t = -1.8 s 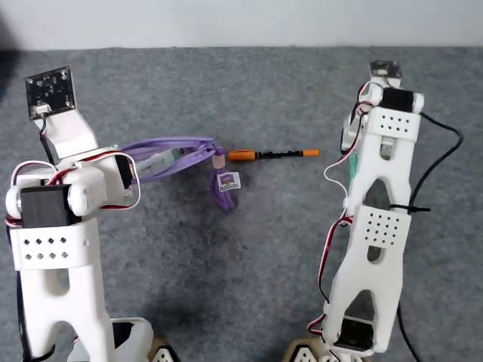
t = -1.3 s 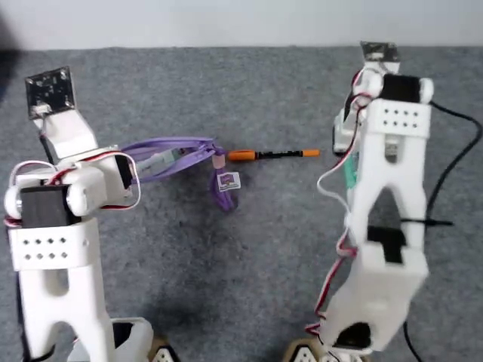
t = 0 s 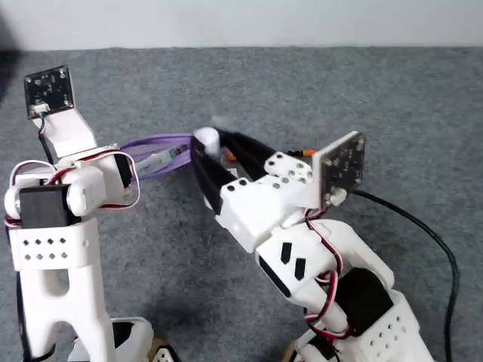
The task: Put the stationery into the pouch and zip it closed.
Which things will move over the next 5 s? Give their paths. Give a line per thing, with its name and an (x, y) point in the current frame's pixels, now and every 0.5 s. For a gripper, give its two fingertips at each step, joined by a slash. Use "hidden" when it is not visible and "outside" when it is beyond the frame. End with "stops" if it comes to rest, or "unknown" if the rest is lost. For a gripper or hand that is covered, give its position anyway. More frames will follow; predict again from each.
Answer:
purple mesh zipper pouch: (169, 158) (169, 158) (169, 156) (169, 158) (166, 158) (155, 159) stops
green and white glue stick: (208, 146) (158, 103) (143, 125) (162, 150) (149, 162) (142, 163) stops
left gripper: (134, 177)/(129, 170) (134, 177)/(129, 170) (134, 177)/(129, 170) (134, 177)/(129, 170) (131, 177)/(126, 170) (119, 177)/(115, 171) stops
right gripper: (194, 139)/(220, 130) (141, 94)/(168, 84) (126, 117)/(149, 109) (160, 142)/(180, 132) (211, 135)/(230, 132) (265, 155)/(284, 147) (263, 158)/(280, 146) (262, 162)/(276, 144) (257, 162)/(266, 146) (252, 159)/(259, 148) (251, 156)/(260, 146)

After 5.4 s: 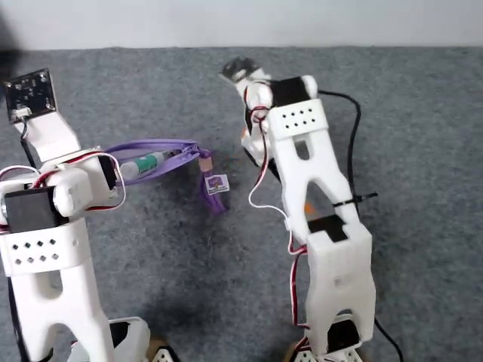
purple mesh zipper pouch: (155, 161) (162, 158) (170, 154) (176, 151) stops
green and white glue stick: (141, 165) (146, 163) (151, 161) (155, 160) stops
orange and black marker: (275, 170) (252, 158) (229, 147) (220, 141) (253, 156) (235, 137) (186, 103) (177, 142) (174, 151) (172, 153) (171, 155)
left gripper: (118, 179)/(114, 173) (127, 177)/(123, 170) (136, 174)/(132, 167) (143, 172)/(139, 165) stops
right gripper: (251, 154)/(261, 144) (232, 140)/(247, 132) (214, 125)/(233, 120) (208, 118)/(231, 114) (244, 132)/(267, 129) (228, 118)/(251, 116) (177, 93)/(201, 84) (172, 134)/(203, 113) (183, 144)/(212, 123) (197, 146)/(222, 129) (211, 148)/(232, 134)

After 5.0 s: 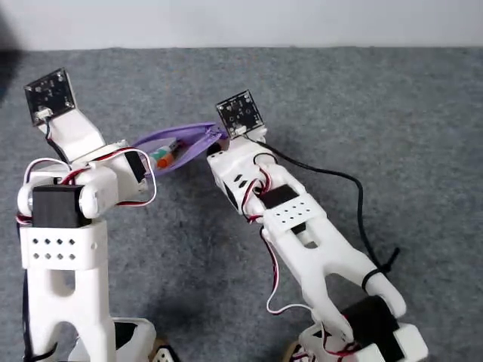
purple mesh zipper pouch: (176, 151) (176, 150) (177, 148) (179, 153) (180, 155) (182, 179) (193, 199) (250, 180) (291, 178) (292, 167) (284, 165)
green and white glue stick: (155, 158) (155, 157) (156, 156) (163, 162) hidden hidden hidden (260, 167) (294, 177) (295, 162) (287, 158)
orange and black marker: (171, 155) (171, 154) (171, 153) (177, 159) (194, 166) (198, 189) hidden (264, 195) (283, 193) hidden hidden
left gripper: (143, 172)/(139, 165) (143, 172)/(139, 165) (145, 171)/(139, 165) (161, 162)/(132, 160) (166, 162)/(115, 171) (196, 212)/(146, 209) (207, 217)/(157, 211) (219, 162)/(168, 160) (236, 154)/(185, 148) (240, 202)/(187, 182) (258, 217)/(201, 192)
right gripper: (211, 148)/(232, 134) (211, 144)/(228, 135) (218, 136)/(237, 125) (226, 136)/(246, 122) (230, 131)/(251, 117) (221, 140)/(244, 123) (241, 182)/(262, 164) (264, 224)/(284, 210) (275, 228)/(296, 214) (289, 205)/(312, 193) (289, 202)/(311, 191)

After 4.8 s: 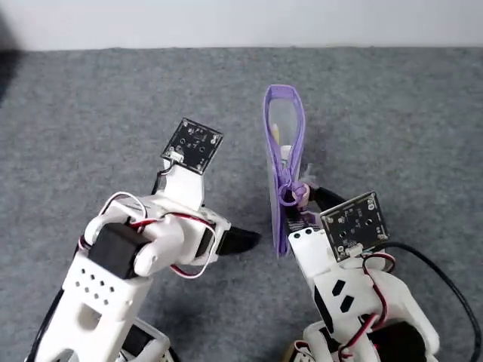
purple mesh zipper pouch: (284, 164) (285, 167) (288, 169) (290, 169) (274, 164) (241, 170) (240, 181) (251, 187) (256, 190) stops
green and white glue stick: (286, 158) (288, 160) (291, 162) (294, 162) hidden (240, 195) hidden hidden hidden hidden hidden
orange and black marker: hidden (285, 179) (288, 179) (289, 177) hidden (250, 202) hidden hidden (263, 210) stops
left gripper: (260, 237)/(205, 207) (253, 188)/(193, 170) (268, 186)/(212, 166) (268, 218)/(212, 189) (263, 228)/(203, 200) (254, 208)/(193, 188) (232, 171)/(169, 157) (227, 164)/(163, 150) (236, 183)/(172, 163) (258, 211)/(194, 183) (279, 213)/(216, 184)
right gripper: (289, 199)/(312, 188) (289, 207)/(311, 196) (288, 213)/(311, 203) (291, 212)/(314, 203) (288, 183)/(310, 172) (273, 146)/(297, 133) (259, 156)/(282, 141) (260, 171)/(281, 156) (269, 172)/(288, 157) (272, 172)/(291, 158) (272, 172)/(291, 158)

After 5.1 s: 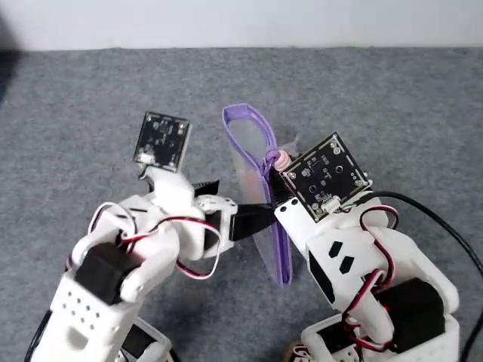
purple mesh zipper pouch: (259, 191) (273, 183) (268, 187) (263, 190) (261, 192) (265, 192) (265, 192) (261, 193) (260, 192) (258, 193) (254, 196)
green and white glue stick: hidden hidden hidden hidden hidden hidden (269, 194) hidden hidden (261, 181) (252, 184)
left gripper: (281, 209)/(219, 181) (265, 198)/(197, 178) (279, 214)/(216, 185) (293, 230)/(235, 192) (301, 229)/(247, 192) (299, 217)/(243, 186) (296, 217)/(237, 185) (290, 211)/(234, 178) (280, 209)/(220, 176) (276, 213)/(216, 179) (281, 227)/(225, 192)
right gripper: (272, 172)/(291, 158) (284, 172)/(302, 158) (281, 175)/(299, 162) (278, 179)/(297, 165) (277, 180)/(296, 166) (282, 178)/(301, 164) (284, 178)/(304, 164) (280, 184)/(301, 169) (280, 189)/(300, 174) (277, 193)/(298, 178) (272, 196)/(293, 181)

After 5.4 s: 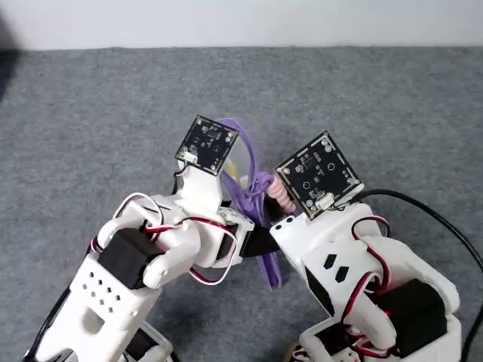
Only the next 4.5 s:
purple mesh zipper pouch: (251, 199) (256, 180) (251, 183) (244, 185) (244, 177) (243, 171) (240, 178) (239, 184) (238, 182) (231, 180)
left gripper: (285, 238)/(232, 201) (249, 201)/(213, 183) (249, 187)/(210, 170) (246, 184)/(214, 169) (233, 181)/(213, 172) (224, 179)/(213, 173) (230, 182)/(209, 172) (241, 186)/(208, 171) (242, 176)/(211, 164) (235, 164)/(211, 159)
right gripper: (268, 198)/(290, 183) (272, 195)/(294, 180) (269, 197)/(291, 182) (267, 197)/(289, 182) (273, 172)/(296, 160) (278, 159)/(301, 149) (275, 172)/(299, 162) (272, 180)/(295, 169) (269, 182)/(292, 170) (261, 186)/(284, 173)

